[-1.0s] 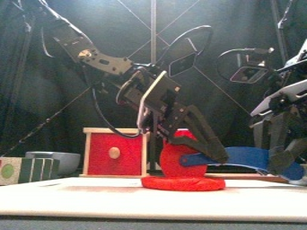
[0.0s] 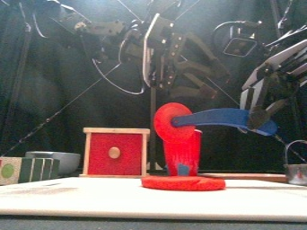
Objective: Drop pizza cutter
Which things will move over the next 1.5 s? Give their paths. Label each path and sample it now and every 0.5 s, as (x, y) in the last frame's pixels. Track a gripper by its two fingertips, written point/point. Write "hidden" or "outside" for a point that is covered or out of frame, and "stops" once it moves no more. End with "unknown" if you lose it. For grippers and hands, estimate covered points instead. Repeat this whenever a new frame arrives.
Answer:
blue and red pizza cutter: (213, 121) (249, 127) (270, 146) (279, 175)
left gripper: (229, 81)/(216, 97) (201, 94)/(193, 107) (181, 103)/(177, 112) (173, 107)/(170, 115)
right gripper: (251, 129)/(244, 130) (281, 119)/(283, 125) (302, 131)/(304, 135) (285, 139)/(282, 139)

